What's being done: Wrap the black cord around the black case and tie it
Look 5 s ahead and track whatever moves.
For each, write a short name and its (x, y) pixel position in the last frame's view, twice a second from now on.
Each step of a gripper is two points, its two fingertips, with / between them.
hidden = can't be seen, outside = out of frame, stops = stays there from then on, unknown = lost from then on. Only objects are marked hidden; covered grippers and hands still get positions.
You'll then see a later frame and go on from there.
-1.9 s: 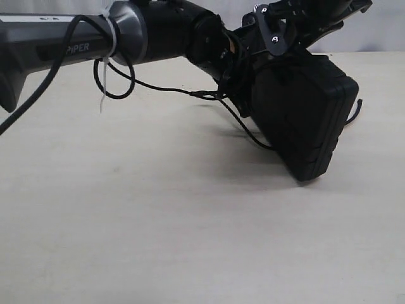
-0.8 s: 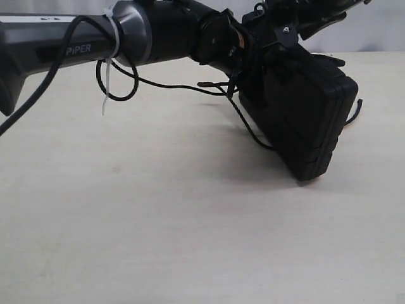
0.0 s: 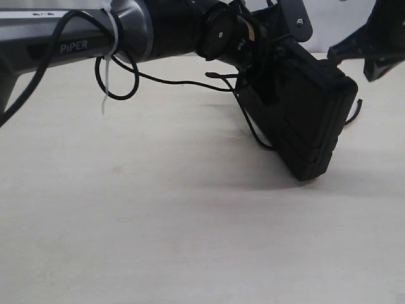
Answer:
black plastic case: (297, 107) (289, 106) (283, 108) (283, 107) (280, 102) (280, 97) (281, 97) (281, 97) (281, 97) (279, 99) (275, 97)
black cord: (275, 105) (272, 105) (267, 105) (267, 105) (261, 103) (261, 99) (261, 99) (261, 98) (259, 101) (249, 113) (248, 117)
robot's left gripper: (275, 60)/(277, 66) (271, 60)/(274, 66) (269, 62)/(272, 69) (270, 62)/(272, 69) (267, 61)/(269, 68) (269, 47)/(272, 54) (273, 44)/(276, 51) (266, 46)/(267, 53) (264, 31)/(268, 62) (251, 38)/(255, 73) (203, 98)/(208, 125)
robot's right gripper: (368, 79)/(372, 78) (320, 97)/(322, 97) (311, 84)/(320, 80) (323, 88)/(341, 70) (315, 79)/(317, 77) (316, 82)/(318, 81) (310, 77)/(311, 75) (311, 83)/(312, 81) (308, 88)/(316, 78) (307, 89)/(315, 79) (299, 72)/(308, 63)

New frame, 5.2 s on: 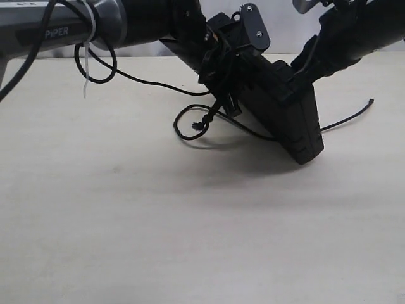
black plastic case: (274, 97) (277, 97) (278, 97) (280, 95) (286, 89) (290, 84) stops
black cord: (248, 118) (251, 114) (252, 113) (254, 113) (257, 110) (254, 117) (249, 130) (249, 129) (250, 125) (256, 108) (260, 97)
robot's left gripper: (240, 88)/(240, 89) (249, 67)/(250, 68) (251, 65)/(251, 66) (253, 66)/(254, 67) (255, 62)/(256, 63) (252, 43)/(264, 62) (193, 121)/(194, 151) (208, 143)/(204, 160) (205, 150)/(205, 152) (199, 88)/(199, 89) (217, 74)/(217, 75)
robot's right gripper: (293, 71)/(303, 62) (283, 33)/(307, 29) (271, 78)/(307, 66) (280, 89)/(313, 73) (293, 80)/(327, 72) (302, 78)/(335, 73) stops

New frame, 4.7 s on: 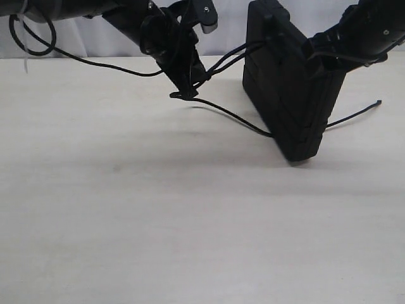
black plastic case: (290, 84) (290, 83) (289, 83) (287, 82) (285, 81) (285, 81) (285, 81) (284, 80) (283, 80) (277, 79) (268, 79)
black cord: (258, 98) (262, 96) (268, 93) (275, 93) (277, 93) (278, 92) (275, 92) (275, 92) (276, 92) (278, 92) (282, 95)
robot's left gripper: (206, 76)/(206, 77) (229, 74)/(230, 75) (259, 40)/(260, 41) (282, 45)/(282, 45) (273, 18)/(287, 50) (256, 44)/(266, 75) (214, 54)/(222, 67) (209, 41)/(225, 65) (210, 42)/(230, 63) (213, 53)/(222, 63) (237, 81)/(237, 81)
robot's right gripper: (302, 78)/(334, 73) (302, 78)/(334, 73) (300, 77)/(331, 71) (298, 76)/(329, 71) (298, 76)/(329, 70) (298, 76)/(328, 70) (298, 76)/(328, 70) (297, 75)/(327, 69) (296, 74)/(327, 67) (294, 74)/(324, 67) (277, 80)/(306, 68)

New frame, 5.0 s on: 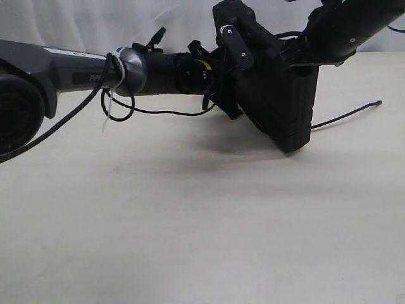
black plastic case: (268, 79) (258, 77) (237, 98) (216, 120) (204, 133) (204, 133) (204, 133) (204, 133) (204, 133) (204, 133) (210, 135)
black cord: (282, 95) (268, 92) (261, 108) (253, 124) (248, 134) (248, 134) (248, 134) (248, 134) (248, 134) (248, 134) (250, 129)
robot's left gripper: (237, 81)/(237, 81) (193, 122)/(193, 122) (152, 87)/(152, 87) (156, 125)/(156, 125) (89, 89)/(89, 89) (71, 87)/(71, 87) stops
robot's right gripper: (277, 80)/(306, 68) (262, 92)/(289, 79) (230, 133)/(257, 113) (234, 110)/(261, 89) (190, 138)/(214, 103) (168, 167)/(179, 138) (178, 148)/(179, 146) (194, 84)/(195, 81) (167, 164)/(180, 134) (184, 153)/(190, 136) (191, 98)/(193, 94)

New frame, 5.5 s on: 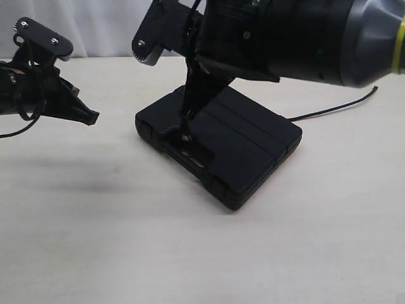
black cord: (252, 122) (260, 124) (265, 127) (265, 127) (265, 127) (265, 127) (265, 126) (265, 126) (264, 124) stops
robot's left gripper: (80, 93)/(80, 93) (102, 100)/(102, 100) (133, 32)/(133, 32) (89, 34)/(89, 34) outside (137, 71)/(142, 80) (206, 103)/(215, 122) (213, 120)/(217, 140) (218, 121)/(222, 141) (220, 126)/(221, 131) (220, 125)/(221, 130)
robot's right gripper: (211, 68)/(213, 64) (259, 82)/(286, 65) (335, 65)/(364, 68) (342, 58)/(370, 63) (339, 45)/(366, 52) (337, 48)/(364, 55) (341, 51)/(369, 57) (369, 70)/(397, 77) (364, 88)/(391, 96) (350, 109)/(368, 125) (347, 96)/(360, 113)

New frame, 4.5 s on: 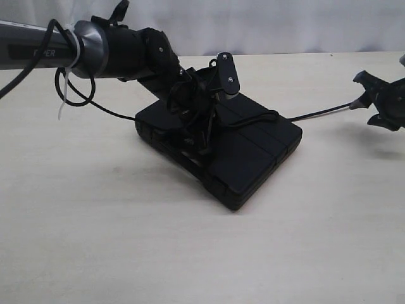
black plastic case: (219, 138) (219, 138) (222, 137) (225, 136) (229, 135) (230, 135) (230, 132) (228, 129) stops
black cord: (263, 123) (263, 123) (259, 116) (254, 107) (249, 98) (250, 95) (250, 92) stops
robot's left gripper: (220, 126)/(221, 131) (220, 125)/(221, 130) (220, 125)/(221, 131) (221, 101)/(224, 106) (209, 92)/(214, 96) (224, 93)/(229, 98) (211, 80)/(216, 84) (202, 89)/(205, 95) (201, 87)/(204, 93) (208, 81)/(211, 86) (203, 82)/(207, 87)
robot's right gripper: (350, 107)/(368, 124) (346, 95)/(359, 111) (340, 102)/(341, 103) (305, 77)/(307, 77) (272, 89)/(273, 88) (263, 74)/(264, 73) (267, 75)/(269, 73) (278, 56)/(279, 54) (278, 69)/(279, 67) (285, 66)/(287, 64) (283, 72)/(285, 70)

